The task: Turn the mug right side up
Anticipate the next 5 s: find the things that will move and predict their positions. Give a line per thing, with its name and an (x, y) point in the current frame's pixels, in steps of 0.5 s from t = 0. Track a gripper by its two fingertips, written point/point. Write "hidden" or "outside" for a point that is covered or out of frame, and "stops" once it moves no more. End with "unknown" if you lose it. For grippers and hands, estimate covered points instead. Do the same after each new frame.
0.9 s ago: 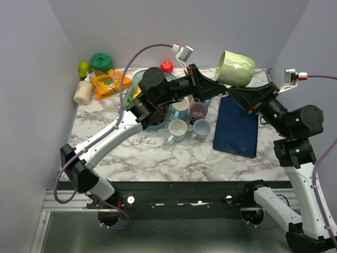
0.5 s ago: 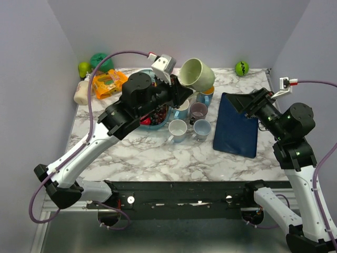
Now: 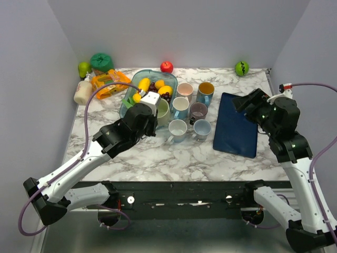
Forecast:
light green mug: (160, 113) (151, 138) (154, 137) (154, 140) stops
grey-blue faceted mug: hidden hidden (253, 100) (253, 100) (253, 100) (253, 100) (252, 102) (251, 102) (247, 101) (245, 100) (238, 91)
robot's left gripper: (155, 122)/(157, 123) (147, 144)/(149, 145) (151, 145)/(153, 145) (151, 148)/(153, 149) (147, 149)/(154, 151) (140, 142)/(157, 143) (140, 130)/(159, 133) (141, 127)/(159, 131) (140, 125)/(159, 128) (141, 124)/(159, 128) (148, 121)/(166, 126)
robot's right gripper: (234, 99)/(246, 108) (233, 102)/(246, 111) (234, 113)/(248, 122) (237, 116)/(252, 126) (244, 119)/(260, 128) (251, 111)/(268, 114) (246, 105)/(260, 104) (248, 106)/(255, 106) (248, 106)/(250, 106) (246, 106)/(248, 107) (242, 100)/(245, 101)

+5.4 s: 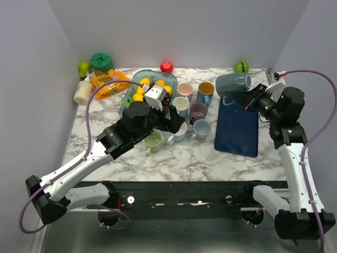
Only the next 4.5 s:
grey-blue faceted mug: (233, 85) (237, 79) (242, 75) (247, 72) (233, 80) (213, 102) (187, 139) (180, 149) stops
robot's left gripper: (168, 112)/(185, 119) (208, 94)/(217, 102) (225, 92)/(227, 94) (237, 88)/(238, 88) (234, 92)/(235, 92) (196, 110)/(198, 111) (174, 152)/(175, 153) (173, 157)/(174, 159) (167, 150)/(181, 160) (162, 122)/(181, 130)
robot's right gripper: (233, 95)/(234, 96) (237, 89)/(237, 89) (239, 89)/(239, 89) (240, 89)/(240, 88) (236, 93)/(239, 92) (243, 99)/(254, 103) (242, 103)/(254, 110) (240, 104)/(252, 111) (240, 106)/(253, 113) (244, 102)/(259, 110)

